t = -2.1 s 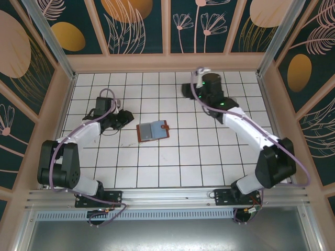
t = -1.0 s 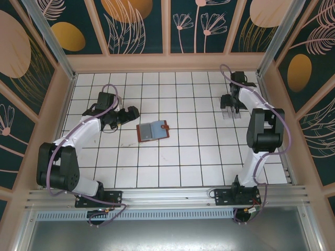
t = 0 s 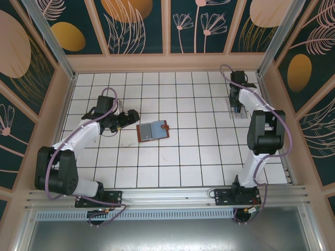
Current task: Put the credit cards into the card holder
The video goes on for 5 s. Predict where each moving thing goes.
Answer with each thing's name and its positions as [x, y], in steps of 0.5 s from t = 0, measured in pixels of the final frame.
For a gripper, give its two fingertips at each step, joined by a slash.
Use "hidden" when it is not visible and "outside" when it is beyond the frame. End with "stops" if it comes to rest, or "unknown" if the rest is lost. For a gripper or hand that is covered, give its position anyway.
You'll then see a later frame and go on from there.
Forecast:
blue credit card: [236, 108] hidden hidden hidden [154, 122] [157, 124] [156, 130] [154, 131] [152, 131] [150, 130] [148, 131]
robot's left gripper: [123, 125]/[137, 118] [124, 126]/[138, 119] [125, 127]/[139, 120] [124, 131]/[138, 124] [125, 136]/[139, 129] [126, 137]/[139, 129] [128, 139]/[141, 131] [133, 137]/[145, 128] [133, 137]/[145, 128] [129, 135]/[141, 128] [129, 134]/[137, 130]
robot's right gripper: [238, 103]/[248, 103] [240, 103]/[244, 103] [240, 103]/[240, 103] [232, 96]/[232, 96] [165, 113]/[165, 113] [160, 124]/[160, 124] [161, 130]/[161, 130] [157, 130]/[157, 130] [155, 129]/[155, 129] stops

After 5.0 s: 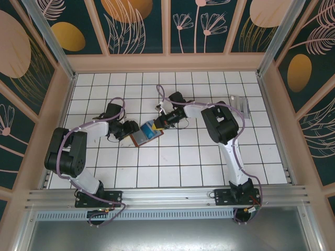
blue credit card: [148, 131] [148, 132] [148, 133] [148, 133] [146, 133] [144, 134] [143, 133] [142, 133] [140, 135] [139, 136] [138, 139]
robot's right gripper: [153, 129]/[153, 129] [153, 131]/[153, 131] [153, 132]/[153, 132] [154, 131]/[154, 131] [149, 133]/[149, 133] [149, 131]/[149, 131] [148, 131]/[148, 131] [145, 133]/[145, 133] [144, 134]/[146, 134] [143, 135]/[146, 135] [140, 138]/[144, 138]

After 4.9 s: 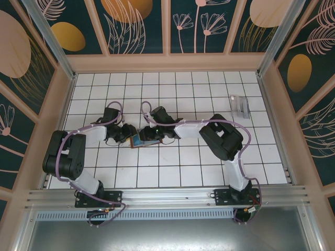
brown leather card holder: [146, 136] [147, 137] [151, 136] [151, 136] [152, 136] [153, 136] [154, 135] stops
blue credit card: [138, 139] [139, 139] [143, 137] [144, 137] [145, 136] [146, 135] hidden hidden hidden hidden hidden
robot's left gripper: [132, 137]/[136, 134] [133, 137]/[137, 133] [136, 136]/[140, 132] [136, 136]/[141, 132] [137, 135]/[141, 131] [138, 134]/[140, 132] [139, 131]/[140, 130] [156, 126]/[158, 125] [157, 130]/[159, 128] stops
robot's right gripper: [140, 138]/[143, 138] [141, 138]/[145, 138] [147, 130]/[156, 128] [150, 129]/[164, 126] [156, 132]/[167, 129] [163, 134]/[171, 133] [171, 133]/[171, 133] [167, 132]/[167, 132] [167, 132]/[169, 132] [166, 130]/[168, 130] [165, 129]/[165, 129]

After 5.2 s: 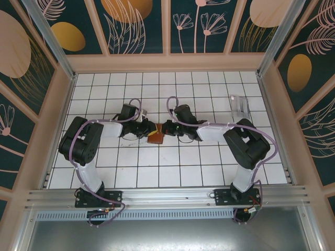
robot's left gripper: [156, 131]/[158, 130] [154, 131]/[155, 130] [150, 132]/[151, 131] stops

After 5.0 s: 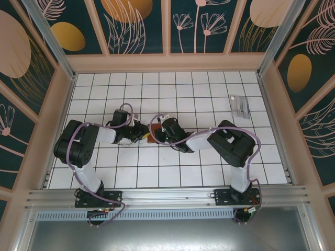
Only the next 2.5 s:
robot's left gripper: [150, 133]/[151, 132] [147, 130]/[150, 126] [115, 102]/[129, 96] [96, 123]/[115, 122] [89, 122]/[109, 120] [88, 114]/[107, 111]
robot's right gripper: [156, 132]/[156, 132] [156, 131]/[164, 128] [187, 98]/[206, 94] [221, 123]/[240, 123] [229, 121]/[248, 123] [224, 114]/[242, 115]

